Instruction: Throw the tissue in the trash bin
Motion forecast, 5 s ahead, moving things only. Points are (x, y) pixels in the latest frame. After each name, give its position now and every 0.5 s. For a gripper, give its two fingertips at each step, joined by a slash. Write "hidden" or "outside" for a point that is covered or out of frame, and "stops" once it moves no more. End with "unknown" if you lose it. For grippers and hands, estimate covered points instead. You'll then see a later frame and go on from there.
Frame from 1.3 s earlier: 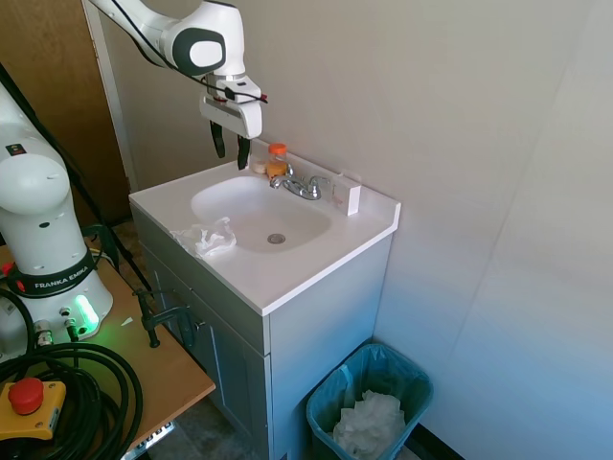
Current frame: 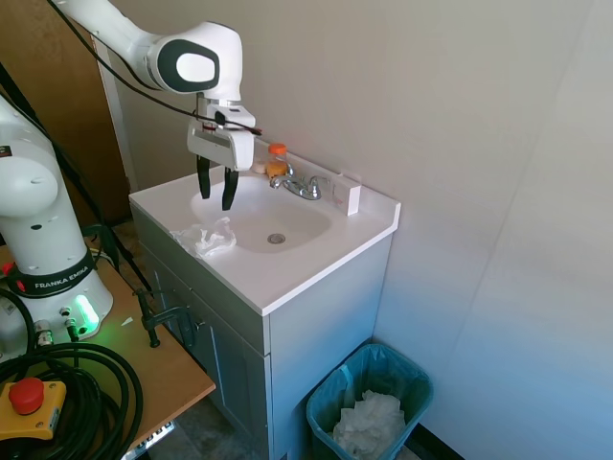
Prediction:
crumpled white tissue: (206, 238) (206, 238) (206, 240) (208, 240) (213, 238) (225, 227) (258, 191) (356, 229) (404, 281) (408, 318) (395, 373)
black two-finger robot gripper: (206, 198)/(225, 210) (199, 224)/(220, 236) (197, 230)/(217, 242) (200, 236)/(213, 245) (206, 238)/(211, 242) (216, 224)/(219, 226) (249, 189)/(252, 190) (341, 223)/(343, 226) (388, 272)/(391, 275) (397, 307)/(400, 310) (405, 311)/(408, 319)

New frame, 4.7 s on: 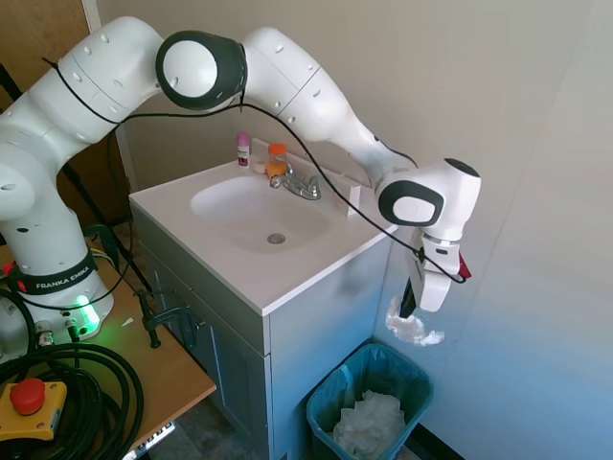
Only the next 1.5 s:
crumpled white tissue: (411, 327) (380, 414) (373, 426) (370, 431)
black two-finger robot gripper: (401, 315)/(404, 318) (409, 307)/(412, 320) (400, 237)/(410, 255) (394, 188)/(408, 209)

